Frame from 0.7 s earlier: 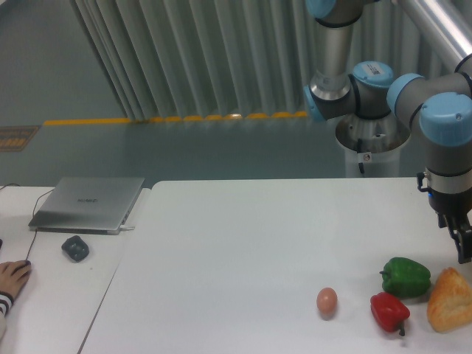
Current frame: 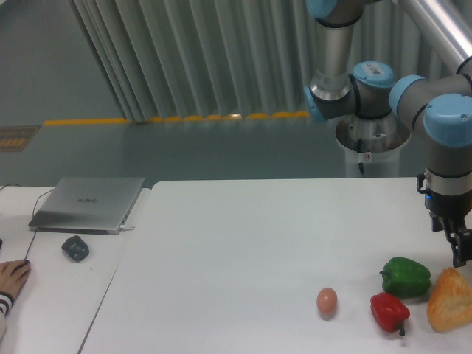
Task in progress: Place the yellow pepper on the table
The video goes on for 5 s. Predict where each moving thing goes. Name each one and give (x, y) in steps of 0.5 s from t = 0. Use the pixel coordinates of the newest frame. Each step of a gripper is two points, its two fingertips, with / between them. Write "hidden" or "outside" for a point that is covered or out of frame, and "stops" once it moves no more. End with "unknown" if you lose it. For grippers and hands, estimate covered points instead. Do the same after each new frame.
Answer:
gripper: (458, 260)/(437, 229) (469, 262)/(445, 232) (469, 263)/(442, 233) (470, 264)/(442, 234) outside outside outside outside outside outside outside

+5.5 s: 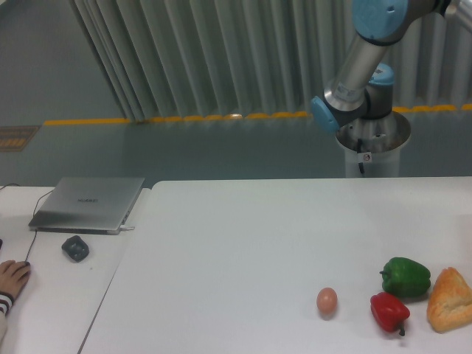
yellow bell pepper: hidden hidden hidden hidden hidden (460, 218) (452, 225) (440, 234) (437, 236) (436, 237) (431, 248)
gripper: outside outside outside outside outside outside/(466, 210) (455, 234)/(437, 222) (448, 242)/(431, 229) (447, 244)/(428, 230) (447, 246)/(424, 228) (450, 248)/(422, 227)

